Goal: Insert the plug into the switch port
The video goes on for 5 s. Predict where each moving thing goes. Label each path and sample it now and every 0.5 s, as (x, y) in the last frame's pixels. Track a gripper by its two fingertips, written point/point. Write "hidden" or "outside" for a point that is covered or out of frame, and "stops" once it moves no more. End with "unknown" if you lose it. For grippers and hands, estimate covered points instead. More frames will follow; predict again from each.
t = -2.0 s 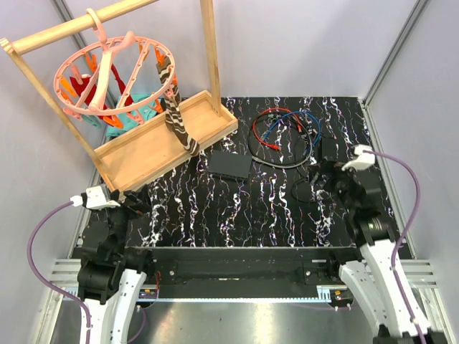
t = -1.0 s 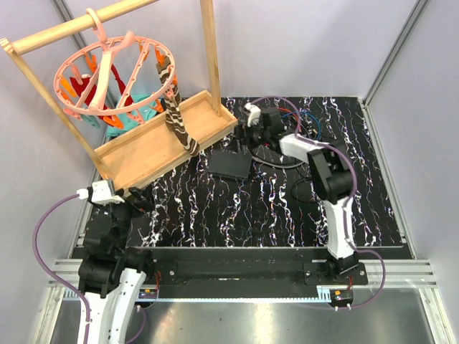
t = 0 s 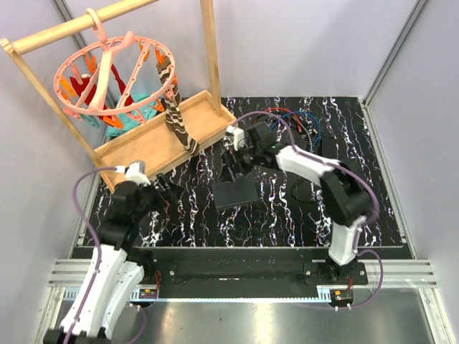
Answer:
black network switch: (235, 193) (235, 193) (234, 192) (224, 189) stops
grey ethernet cable: (288, 150) (288, 150) (288, 150) (288, 150) (288, 150) (288, 150) (288, 150) (287, 154) (291, 157) (300, 149) (304, 161)
blue ethernet cable: (296, 127) (296, 127) (296, 127) (296, 127) (296, 127) (296, 127) (296, 127) (295, 129) (295, 131) (294, 135) (294, 136)
left gripper: (162, 176)/(179, 196) (191, 176)/(206, 197) (207, 177)/(221, 199) (203, 183)/(214, 208) (197, 183)/(210, 206) (170, 179)/(182, 202) (158, 179)/(167, 200) (159, 180)/(167, 202) (159, 181)/(167, 202) (160, 181)/(168, 202) (163, 181)/(170, 202)
right gripper: (225, 158)/(232, 180) (240, 162)/(240, 184) (245, 160)/(240, 184) (235, 151)/(231, 174) (250, 145)/(246, 167) (257, 152)/(261, 169) (259, 151)/(266, 166) (256, 153)/(262, 165) (263, 151)/(267, 158) (283, 127)/(287, 135) (290, 134)/(294, 142)

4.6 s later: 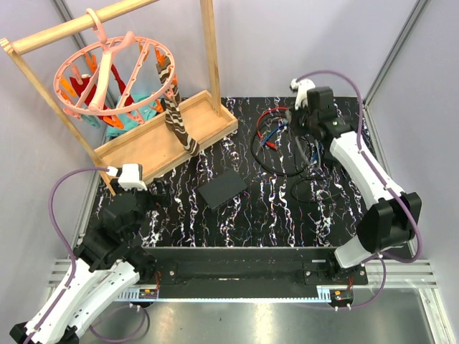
grey ethernet cable: (303, 145) (305, 168) (297, 159) (282, 188) (267, 217) (266, 220) stops
left gripper: (161, 181)/(168, 202) (164, 181)/(171, 202) (174, 180)/(182, 201) (191, 177)/(201, 199) (207, 174)/(220, 196) (208, 175)/(222, 198) (207, 183)/(217, 204) (208, 190)/(217, 205) (213, 196)/(214, 206) (213, 196)/(214, 206) (210, 186)/(212, 199)
right gripper: (290, 119)/(293, 128) (290, 140)/(294, 148) (288, 132)/(291, 140) (263, 166)/(265, 173) (237, 200)/(239, 206) (232, 205)/(233, 212) (227, 208)/(230, 214) (223, 206)/(227, 214) stops

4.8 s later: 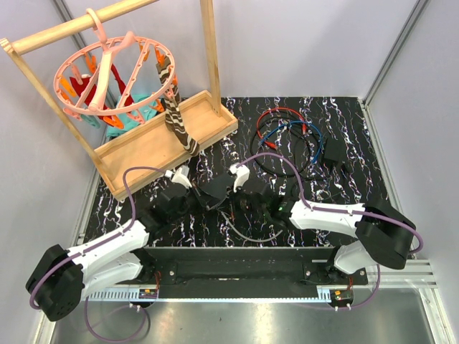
left gripper: (212, 196)/(214, 206) (205, 169)/(209, 185) (201, 158)/(203, 175) (203, 169)/(197, 183) (205, 173)/(199, 188) (208, 174)/(199, 189) (210, 173)/(201, 191) stops

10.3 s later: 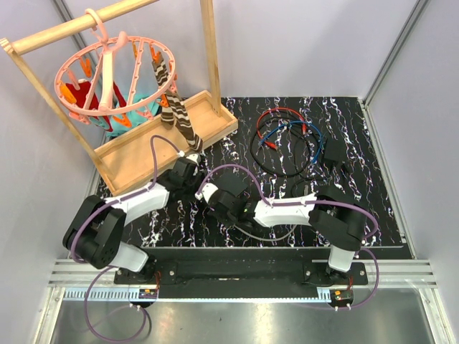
left gripper: (205, 180)/(196, 199) (206, 180)/(197, 199) (205, 181)/(197, 199) (201, 180)/(193, 197) (208, 173)/(199, 192) (207, 173)/(199, 192) (207, 172)/(199, 189) (203, 168)/(196, 184) (192, 172)/(187, 190) (179, 181)/(177, 201) (177, 182)/(175, 203)
right gripper: (212, 207)/(215, 214) (212, 206)/(216, 213) (215, 207)/(219, 215) (220, 213)/(225, 221) (220, 214)/(225, 222) (216, 209)/(221, 217) (213, 206)/(218, 213) (228, 191)/(233, 204) (247, 166)/(254, 180) (266, 140)/(272, 150) (270, 138)/(276, 147)

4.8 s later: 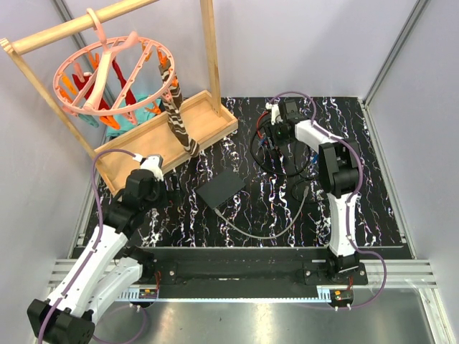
red ethernet cable: (278, 125) (281, 126) (282, 132) (282, 141) (274, 158) (266, 174) (262, 174) (257, 169) (252, 166) (250, 185) (248, 204)
black coiled cable: (280, 146) (280, 146) (275, 148) (267, 151) stops
left gripper: (177, 182)/(175, 203) (177, 182)/(175, 203) (180, 182)/(178, 203) (187, 183)/(186, 202) (215, 182)/(215, 199) (244, 181)/(245, 196) (243, 182)/(243, 193) (236, 180)/(234, 188) (228, 179)/(224, 185) (224, 193)/(220, 199) (225, 207)/(221, 212)
right gripper: (269, 135)/(275, 146) (271, 140)/(276, 147) (273, 153)/(278, 159) (274, 170)/(280, 177) (271, 181)/(275, 191) (267, 192)/(270, 204) (269, 189)/(271, 203) (272, 181)/(274, 198) (275, 173)/(278, 193) (266, 175)/(271, 195) (255, 176)/(262, 197)

